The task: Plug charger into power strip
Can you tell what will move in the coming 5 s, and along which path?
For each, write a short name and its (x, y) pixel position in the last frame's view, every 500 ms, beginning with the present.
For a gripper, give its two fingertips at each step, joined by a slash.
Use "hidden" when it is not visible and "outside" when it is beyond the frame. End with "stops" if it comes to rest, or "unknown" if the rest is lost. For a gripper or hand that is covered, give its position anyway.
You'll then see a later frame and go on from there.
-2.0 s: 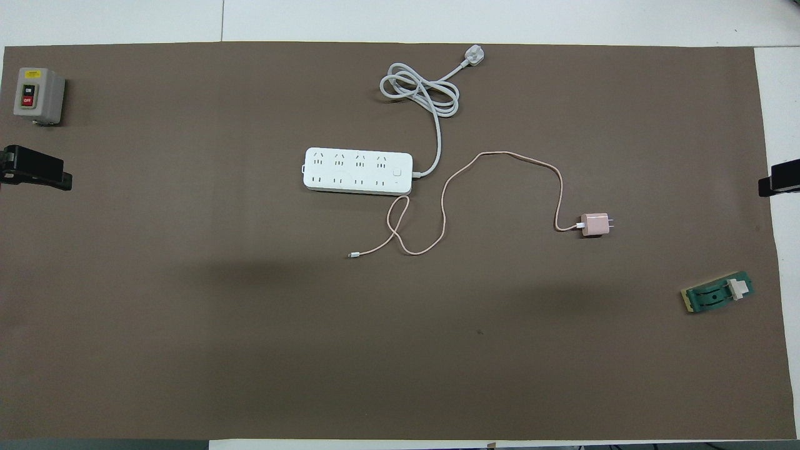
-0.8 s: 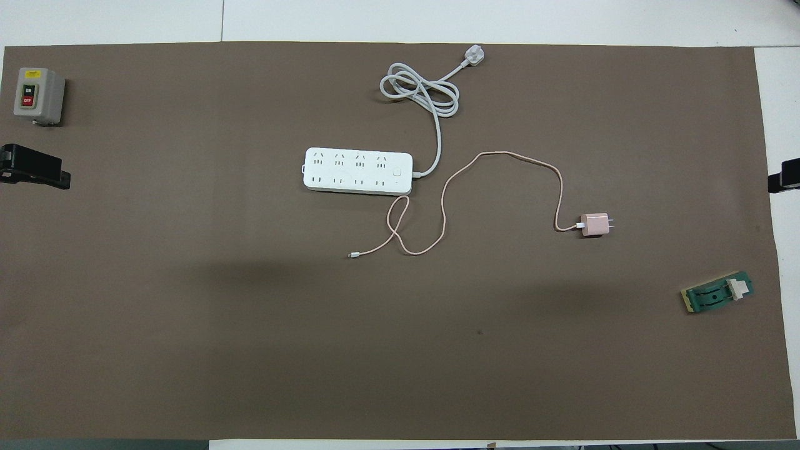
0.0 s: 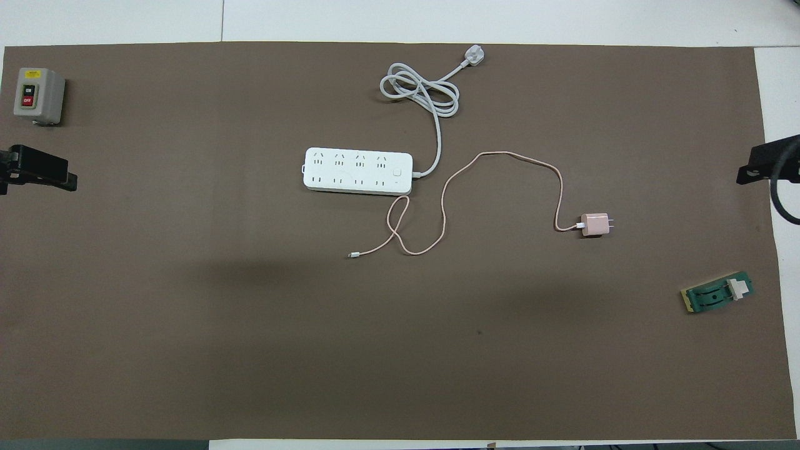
robot's left gripper: (78, 181)/(17, 187) (103, 182)/(46, 189) (122, 178)/(71, 186) (178, 141)/(156, 163) (204, 94)/(203, 124) (233, 123)/(242, 146) (261, 153)/(279, 177) (282, 177)/(301, 202) (286, 187)/(304, 210) (292, 189)/(310, 211) (296, 190)/(314, 213)
robot's right gripper: (781, 207)/(720, 173) (726, 236)/(690, 186) (702, 240)/(680, 187) (677, 230)/(666, 178) (660, 233)/(649, 185) (633, 229)/(626, 184) (611, 234)/(604, 190) (604, 241)/(596, 198) (602, 245)/(595, 202) (603, 246)/(595, 204) (600, 248)/(593, 210)

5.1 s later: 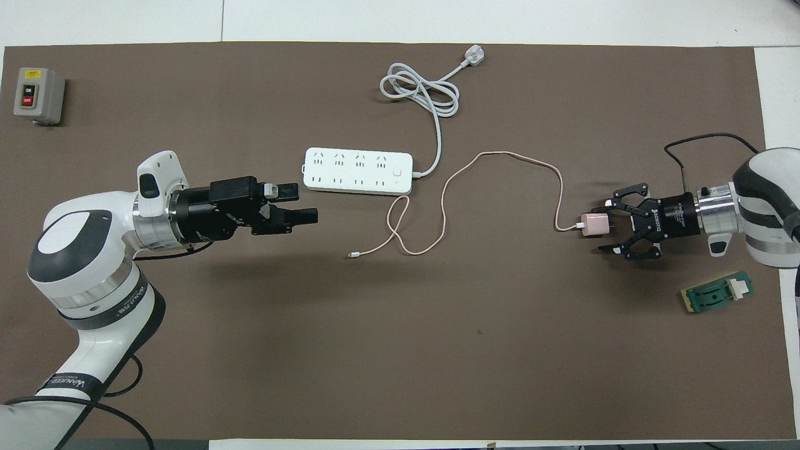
pink charger with cable: (595, 224) (595, 230) (592, 221) (572, 204) (529, 183) (465, 172) (390, 171) (351, 182) (336, 198) (336, 211) (342, 218)
robot's right gripper: (598, 246)/(592, 212) (594, 241)/(591, 219) (592, 234)/(589, 212) (572, 213)/(569, 190) (529, 194)/(526, 168) (451, 184)/(451, 156) (384, 185)/(387, 158) (344, 199)/(348, 171) (334, 210)/(338, 183) (338, 228)/(339, 201) (342, 233)/(343, 206)

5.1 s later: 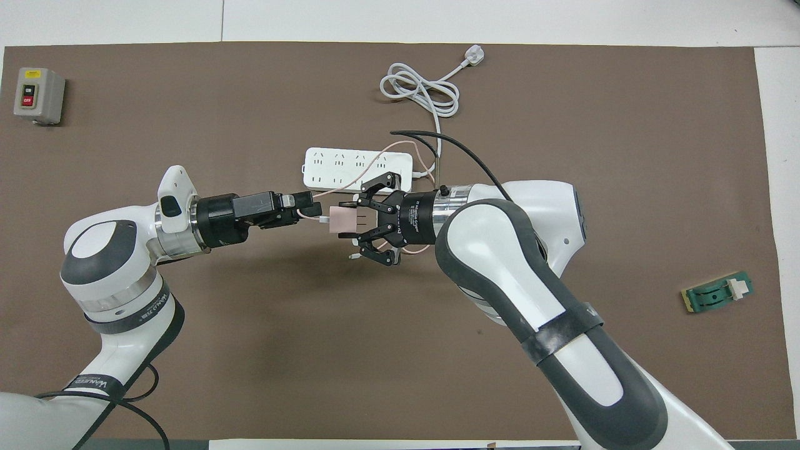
robot's left gripper: (310, 196)/(318, 205) (316, 203)/(320, 210) (330, 214)/(333, 218) (335, 217)/(337, 220) (343, 221)/(344, 224) (341, 219)/(341, 222) (341, 218)/(340, 221) (346, 218)/(345, 219) (349, 216)/(349, 216) stops
robot's right gripper: (343, 233)/(343, 207) (345, 234)/(345, 207) (345, 234)/(345, 207) (345, 234)/(346, 207) (346, 234)/(346, 207) (346, 234)/(346, 207) (347, 233)/(347, 206) (347, 233)/(347, 206) (347, 232)/(348, 205) (349, 235)/(349, 202) (357, 244)/(357, 190)

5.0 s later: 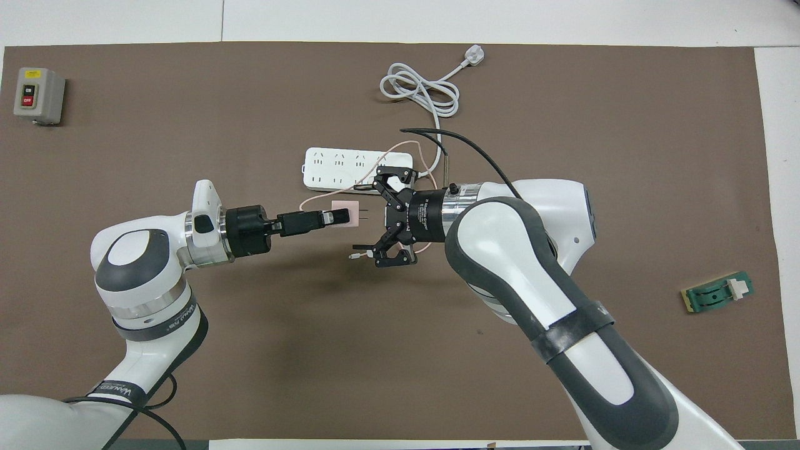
pink charger with cable: (345, 214) (295, 174) (205, 159) (202, 181) (246, 191) (271, 189) (268, 182) (265, 174) (267, 165) (279, 163) (292, 167)
robot's left gripper: (346, 212)/(346, 212) (297, 171)/(297, 174) (205, 153)/(196, 159) (207, 174)/(191, 185) (253, 186)/(239, 200) (279, 179)/(265, 193) (276, 175)/(264, 189) (273, 168)/(262, 183) (266, 153)/(259, 171) (279, 153)/(276, 169) (294, 162)/(293, 178)
robot's right gripper: (356, 244)/(357, 190) (418, 219)/(411, 168) (511, 185)/(493, 140) (629, 168)/(596, 134) (681, 165)/(632, 138) (722, 201)/(666, 171) (760, 189)/(700, 163) (778, 200)/(710, 191) (788, 211)/(718, 207) outside/(739, 205) outside/(746, 200)

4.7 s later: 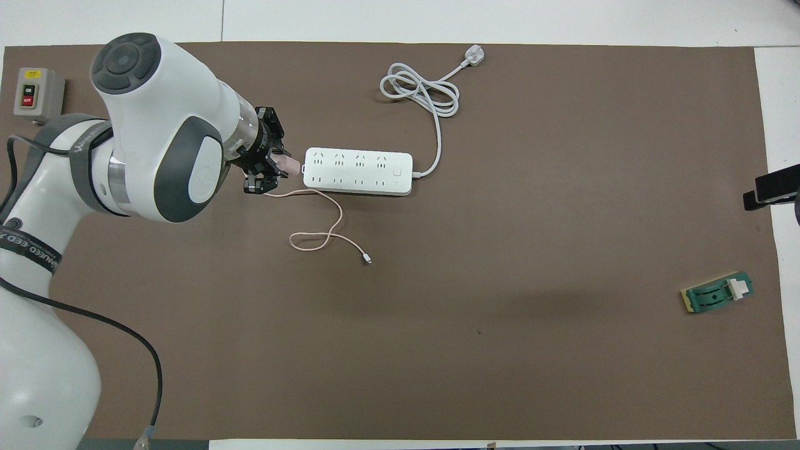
pink charger with cable: (286, 165) (294, 168) (295, 162) (302, 163) (308, 170) (310, 171) (315, 175) stops
robot's left gripper: (286, 158)/(284, 174) (294, 162)/(293, 178) (292, 156)/(291, 171) (302, 159)/(301, 174) (306, 162)/(305, 176) (305, 163)/(304, 178) (311, 167)/(310, 182) (315, 169)/(314, 184) (316, 168)/(315, 182) stops

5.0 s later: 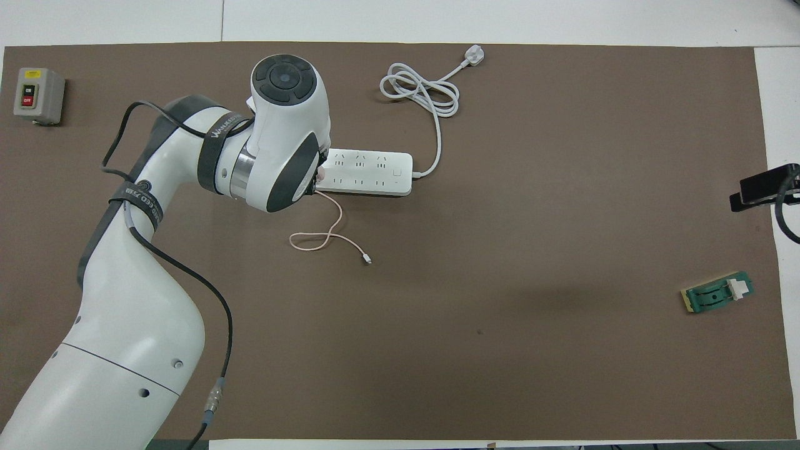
robot's left gripper: (313, 163)/(312, 178) (313, 164)/(312, 178) (313, 165)/(312, 179) (314, 169)/(313, 183) (314, 169)/(313, 183) (315, 169)/(314, 184) (315, 170)/(313, 184) (303, 151)/(299, 185) (287, 137)/(281, 185) (262, 117)/(237, 165) (176, 124)/(117, 150)

